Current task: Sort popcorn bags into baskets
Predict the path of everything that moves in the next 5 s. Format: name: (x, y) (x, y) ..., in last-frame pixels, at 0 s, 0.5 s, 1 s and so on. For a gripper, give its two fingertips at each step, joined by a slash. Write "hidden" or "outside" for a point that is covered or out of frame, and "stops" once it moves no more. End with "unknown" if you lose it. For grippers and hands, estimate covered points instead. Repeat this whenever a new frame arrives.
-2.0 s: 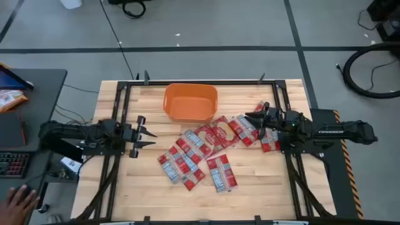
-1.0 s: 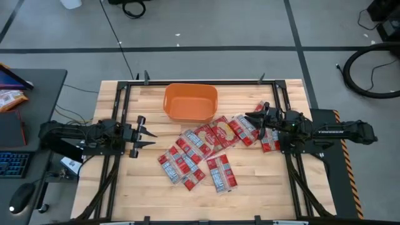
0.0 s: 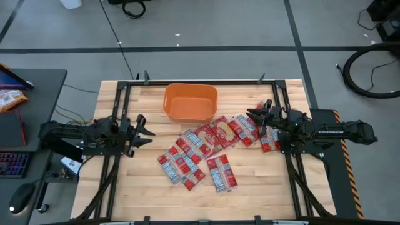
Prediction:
red popcorn bag: (173, 164) (173, 164) (173, 164) (173, 164) (173, 164) (174, 164) (176, 159) (179, 150) (183, 130) (188, 110) (189, 107)
robot's left gripper: (155, 135)/(153, 140) (162, 143)/(160, 148) (168, 154)/(166, 163) (172, 163)/(168, 173) (171, 170)/(166, 178) (172, 164)/(168, 171) (169, 166)/(169, 167) (185, 143)/(185, 144) (184, 106)/(184, 107) (184, 103)/(184, 104) (195, 114)/(194, 121)

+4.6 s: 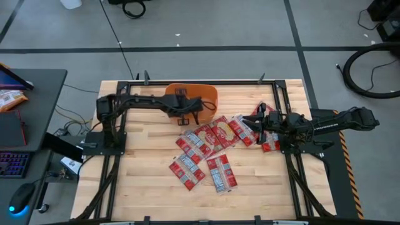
red popcorn bag: (187, 171) (187, 171) (187, 171) (187, 171) (187, 170) (186, 165) (181, 156) (181, 133) (186, 111) (191, 106) (193, 107)
robot's left gripper: (185, 104)/(185, 106) (196, 118)/(195, 125) (197, 145)/(194, 151) (185, 173)/(181, 179) (182, 172)/(179, 178) (182, 171)/(181, 173) (176, 162)/(176, 162) (177, 127)/(177, 127) (184, 104)/(184, 104) (184, 101)/(185, 106) (198, 134)/(197, 141)

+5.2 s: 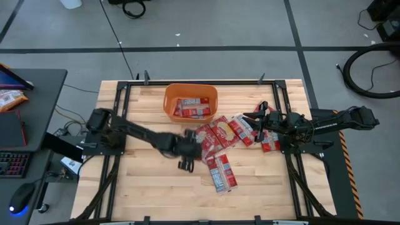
red popcorn bag: (194, 144) (194, 144) (194, 139) (191, 124) (189, 109) (188, 105) stops
red popcorn bag: (222, 173) (222, 173) (222, 173) (222, 173) (222, 173) (222, 173) (222, 173) (222, 173) (222, 173) (221, 170) (216, 161)
robot's left gripper: (197, 145)/(195, 154) (192, 144)/(188, 153) (187, 146)/(187, 147) (190, 141)/(190, 142) (186, 110)/(186, 110) (185, 100)/(186, 102) (200, 124)/(199, 129) (212, 154)/(209, 160) (215, 168)/(210, 173) (212, 169)/(211, 170) (210, 154)/(210, 155)

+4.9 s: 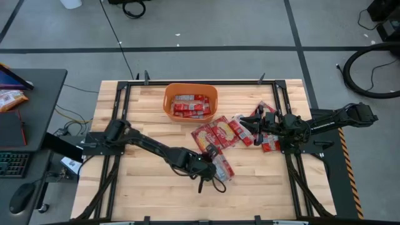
red popcorn bag: (218, 166) (207, 144) (196, 121) (187, 104) stops
red popcorn bag: (208, 141) (208, 141) (208, 141) (208, 141) (208, 141) (208, 140) (208, 140) (206, 139) (196, 132) (187, 110) (189, 105)
robot's left gripper: (212, 159)/(212, 159) (195, 120)/(195, 120) (186, 97)/(186, 97) (185, 106)/(185, 111) (200, 136)/(198, 142) (202, 144)/(199, 149) (200, 142)/(198, 146) (198, 146)/(198, 146) (197, 133)/(197, 133) (186, 103)/(186, 103) (181, 96)/(181, 97)

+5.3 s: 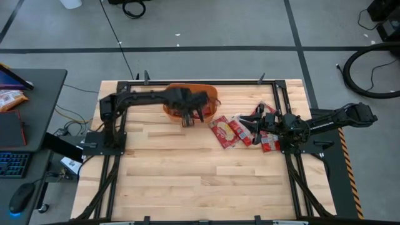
red popcorn bag: (224, 132) (225, 132) (225, 132) (226, 131) (226, 131) (223, 131) (209, 135) (200, 124) (195, 102) stops
robot's left gripper: (188, 107)/(189, 112) (212, 130)/(210, 136) (219, 133)/(217, 138) (218, 132)/(215, 136) (220, 131)/(217, 134) (217, 132)/(216, 133) (204, 142)/(204, 142) (185, 117)/(185, 117) (187, 96)/(187, 96) (186, 101)/(185, 104) (193, 121)/(193, 127)
robot's right gripper: (239, 120)/(240, 117) (240, 120)/(240, 116) (238, 120)/(239, 116) (238, 120)/(239, 116) (238, 120)/(239, 116) (238, 120)/(239, 116) (238, 121)/(239, 117) (238, 122)/(239, 118) (238, 122)/(238, 119) (238, 123)/(238, 120) (232, 127)/(233, 124)

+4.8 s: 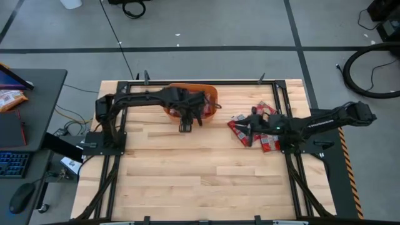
red popcorn bag: (244, 130) (244, 130) (244, 130) (244, 130) (244, 130) (240, 134) (218, 132) (196, 117) (191, 101) (195, 100) (196, 100)
robot's left gripper: (191, 114)/(191, 120) (191, 120)/(191, 124) (189, 116)/(189, 119) (187, 123)/(187, 126) (184, 126)/(184, 129) (183, 130)/(183, 134) (173, 126)/(174, 130) stops
robot's right gripper: (232, 125)/(233, 122) (231, 130)/(232, 127) (236, 130)/(238, 125) (235, 136)/(239, 129) (237, 136)/(241, 131) (239, 138)/(239, 138) (220, 142)/(220, 142) (194, 119)/(194, 119) (192, 103)/(192, 101) (210, 109)/(211, 103) (248, 128)/(251, 123)

